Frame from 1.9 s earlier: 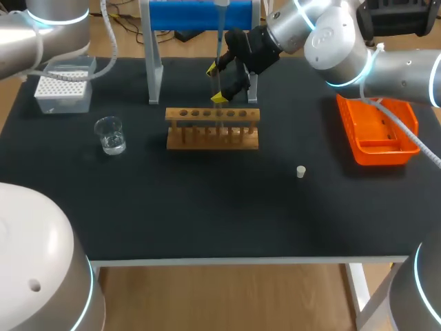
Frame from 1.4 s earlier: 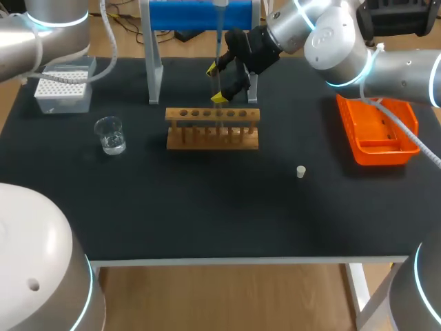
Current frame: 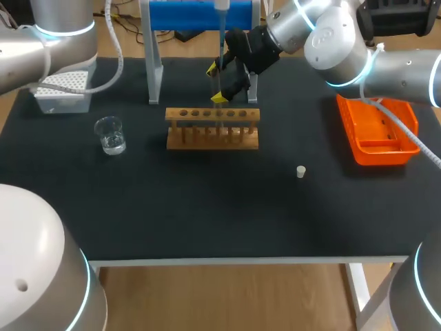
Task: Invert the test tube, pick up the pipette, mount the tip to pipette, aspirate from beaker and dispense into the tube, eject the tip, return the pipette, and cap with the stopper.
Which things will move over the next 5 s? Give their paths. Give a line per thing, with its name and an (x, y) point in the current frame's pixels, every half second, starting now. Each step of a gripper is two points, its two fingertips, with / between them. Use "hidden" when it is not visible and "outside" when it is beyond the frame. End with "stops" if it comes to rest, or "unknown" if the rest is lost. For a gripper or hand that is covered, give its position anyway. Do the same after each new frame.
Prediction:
white pipette: (222, 5) (220, 4) (217, 3) (215, 2) (212, 3) (209, 5) (205, 6) (208, 7) stops
blue pipette tip: (222, 37) (220, 35) (217, 34) (215, 32) (212, 34) (209, 37) (207, 39) (209, 41) stops

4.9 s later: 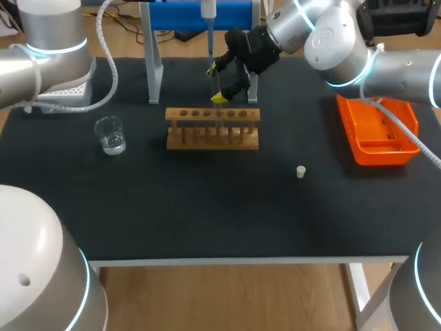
white pipette: (208, 8) (209, 7) (211, 7) (213, 8) (214, 9) (213, 9) (212, 8) (212, 8) (212, 7) (215, 8) (219, 10)
blue pipette tip: (210, 44) (211, 42) (213, 42) (215, 44) (216, 45) (215, 45) (215, 44) (215, 43) (215, 42) (217, 44) (220, 48)

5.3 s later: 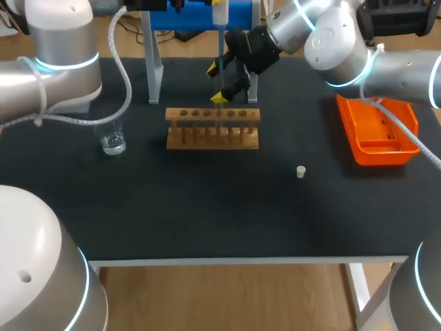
white pipette: (220, 11) (218, 11) (217, 9) (219, 9) (219, 12) (218, 14) (217, 16) (217, 18) stops
blue pipette tip: (221, 50) (219, 51) (218, 46) (220, 46) (220, 52) (219, 58) (219, 62) (219, 65) (219, 68) stops
robot's left gripper: outside outside outside outside outside outside/(227, 1) (223, 2)/(225, 8) (223, 5)/(226, 10) (223, 7)/(225, 12) stops

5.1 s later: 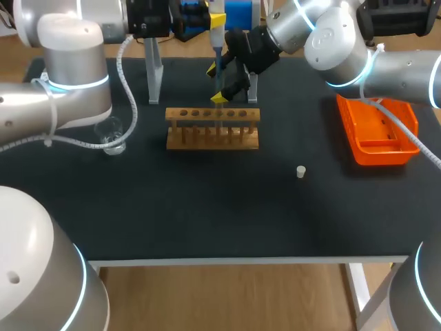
robot's right gripper: (211, 101)/(206, 78) (211, 101)/(207, 78) (211, 101)/(207, 78) (211, 101)/(207, 78) (212, 101)/(208, 78) (215, 101)/(211, 77) (217, 101)/(214, 78) (230, 95)/(228, 72) (243, 68)/(244, 41) (251, 25)/outside (258, 18)/outside

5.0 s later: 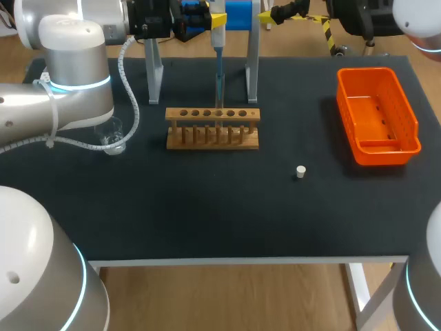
robot's right gripper: (258, 18)/outside (260, 7)/outside outside outside outside outside outside outside outside outside outside

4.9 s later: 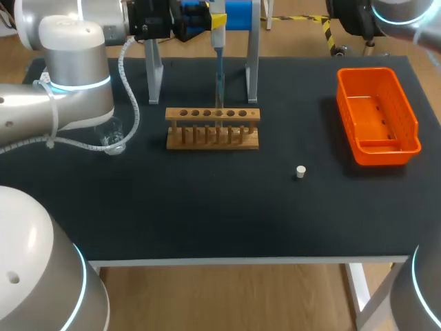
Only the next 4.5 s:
robot's right gripper: outside (261, 29)/outside (257, 80)/(253, 53) (234, 99)/(232, 75) (224, 112)/(224, 89) (214, 111)/(213, 89) (208, 113)/(208, 90) stops

